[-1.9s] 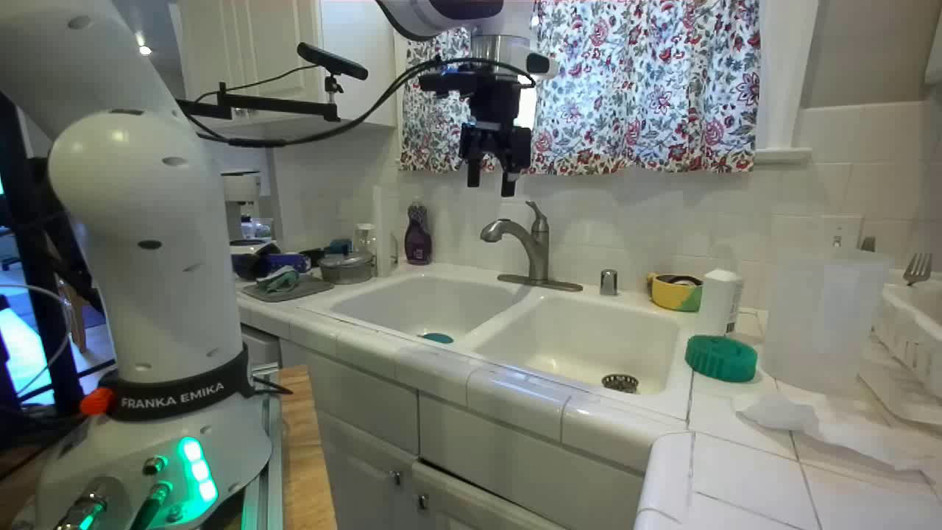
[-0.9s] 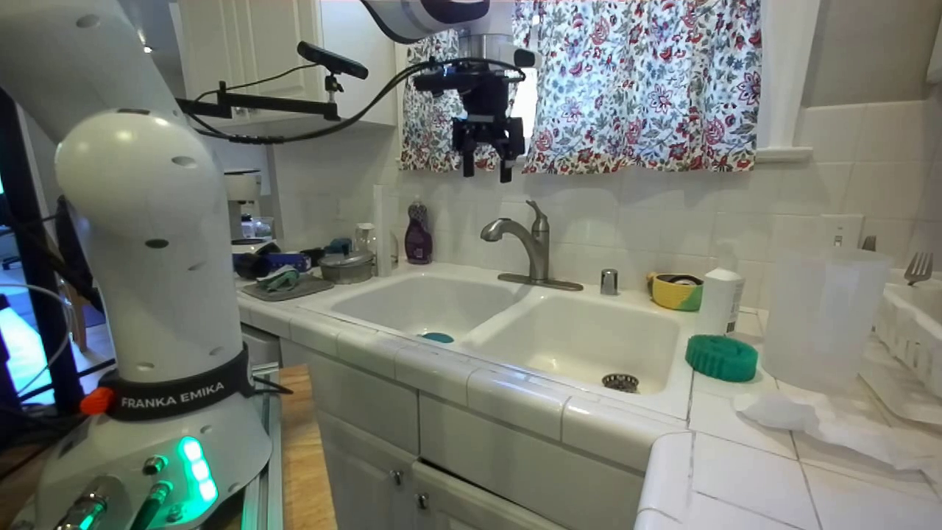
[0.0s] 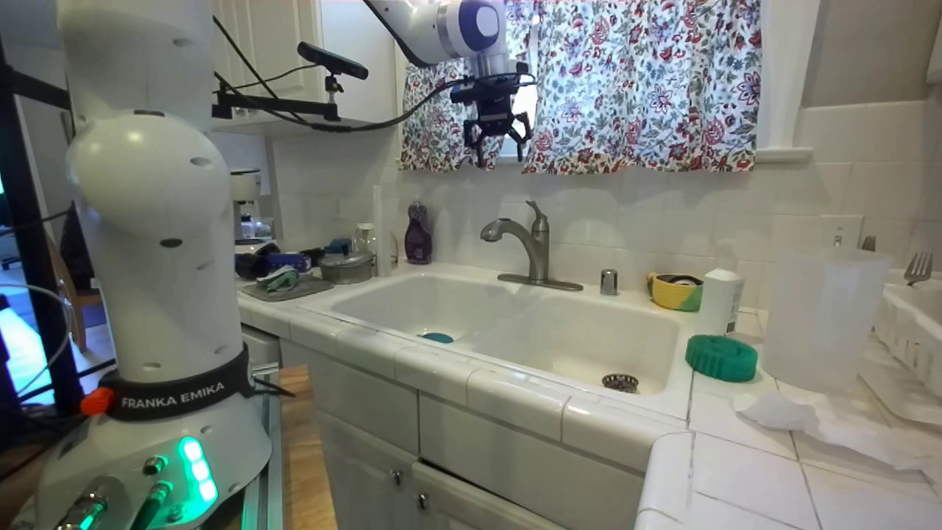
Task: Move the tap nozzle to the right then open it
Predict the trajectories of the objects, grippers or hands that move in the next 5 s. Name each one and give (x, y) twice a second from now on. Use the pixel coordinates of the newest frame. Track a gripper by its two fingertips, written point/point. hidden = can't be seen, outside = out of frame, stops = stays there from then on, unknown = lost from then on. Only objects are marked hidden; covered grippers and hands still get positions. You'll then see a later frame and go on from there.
gripper: (520, 161)/(484, 164) (521, 171)/(488, 174) (523, 176)/(490, 178) (516, 199)/(498, 199) (512, 204)/(511, 204) (524, 203)/(524, 203) (531, 204)/(531, 204) (540, 201)/(540, 201) (532, 200)/(532, 200) (514, 206)/(513, 206) (505, 208)/(503, 207)

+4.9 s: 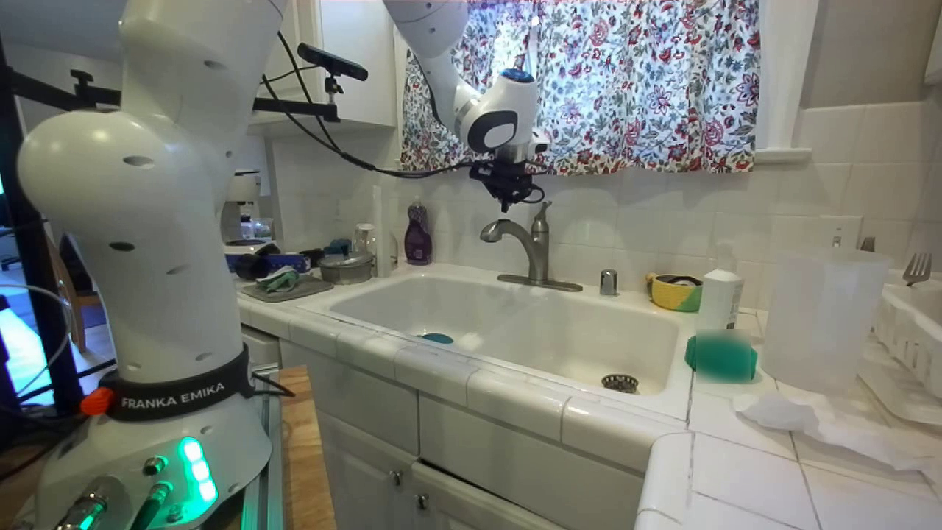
gripper: (505, 209)/(505, 209) (527, 198)/(510, 192) (554, 201)/(525, 185) (558, 206)/(531, 186) (553, 208)/(532, 184) (555, 207)/(540, 180) (553, 208)/(545, 190) (549, 210)/(544, 195) (550, 205)/(548, 198) (548, 202)/(546, 195) (544, 194)/(542, 189)

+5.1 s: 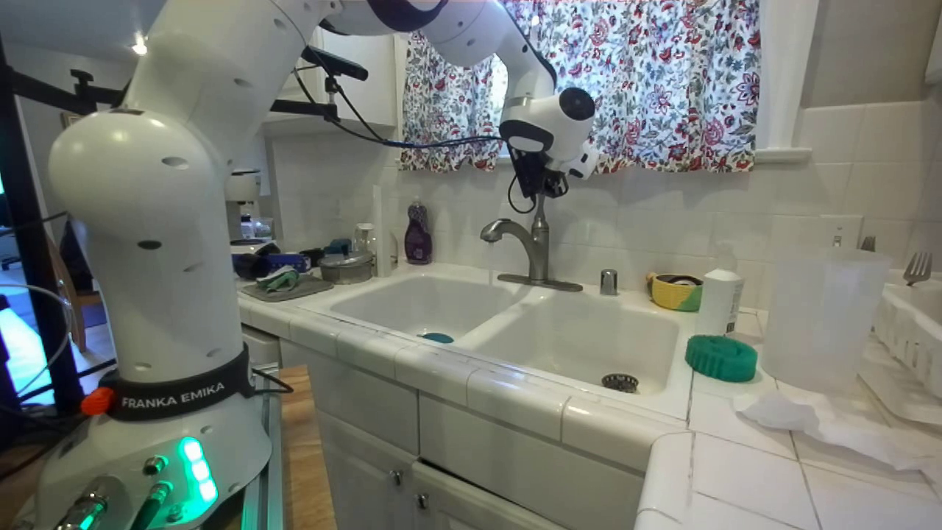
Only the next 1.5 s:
gripper: (543, 193)/(541, 188) (546, 199)/(541, 184) (554, 208)/(540, 183) (536, 198)/(512, 183)

